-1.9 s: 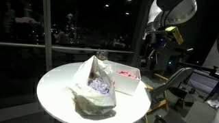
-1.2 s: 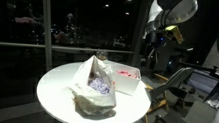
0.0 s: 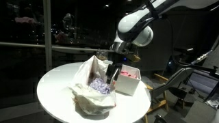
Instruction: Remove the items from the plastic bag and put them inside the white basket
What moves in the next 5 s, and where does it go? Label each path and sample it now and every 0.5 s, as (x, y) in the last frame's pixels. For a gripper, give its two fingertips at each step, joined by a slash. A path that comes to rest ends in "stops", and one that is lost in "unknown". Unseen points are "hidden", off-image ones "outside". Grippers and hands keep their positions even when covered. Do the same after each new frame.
gripper: (115, 80)/(109, 83) (102, 80)/(96, 85) (102, 95)/(97, 102) (98, 94)/(96, 96) (97, 72)/(97, 72) (106, 46)/(105, 46) (111, 55)/(109, 56) (105, 79)/(99, 83) (104, 89)/(98, 95) (101, 95)/(97, 101) (99, 92)/(97, 93)

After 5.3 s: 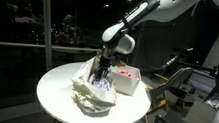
purple patterned cloth: (101, 86) (108, 64) (114, 43) (121, 32) (130, 43) (134, 57) (129, 71) (127, 75) stops
gripper: (99, 84)/(98, 84) (102, 60)/(101, 60) (112, 25)/(111, 25) outside (147, 10)/(146, 10) (139, 44)/(138, 45) (130, 62)/(129, 62) (126, 57)/(119, 59) (113, 61)/(104, 64) (112, 67)/(104, 72) (105, 78)/(98, 82)

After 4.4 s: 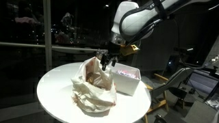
brown plush animal: (94, 83) (94, 83) (94, 84) (94, 85) (94, 86) (94, 87) (96, 85) (103, 77) (109, 61) (119, 46) (124, 46)
gripper: (112, 66)/(104, 70) (106, 76)/(99, 80) (101, 83)/(94, 88) (93, 81)/(88, 87) (89, 84)/(87, 89) (89, 86)/(88, 87) (93, 81)/(93, 81) (102, 71)/(101, 71) (107, 52)/(107, 52) (121, 33)/(120, 33) (128, 38)/(128, 38)

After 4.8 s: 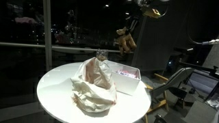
brown plush animal: (126, 41) (122, 53) (119, 64) (116, 71) (115, 73) (115, 73) (115, 73) hidden hidden hidden (115, 73)
gripper: (128, 33)/(127, 33) (126, 46)/(125, 46) (126, 52)/(124, 52) (127, 47)/(121, 46) (118, 58)/(111, 58) (112, 74)/(107, 76) (106, 81)/(101, 84) (105, 88)/(100, 93) (104, 97)/(100, 103) (102, 99)/(100, 102) (100, 93)/(100, 93)

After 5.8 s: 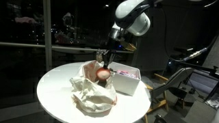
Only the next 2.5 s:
red plush radish with green leaves: (103, 77) (109, 58) (118, 48) (118, 59) (117, 71) hidden
gripper: (105, 69)/(105, 69) (111, 48)/(111, 48) (123, 37)/(123, 37) (121, 54)/(121, 54) (120, 60)/(116, 60) (123, 59)/(115, 60)

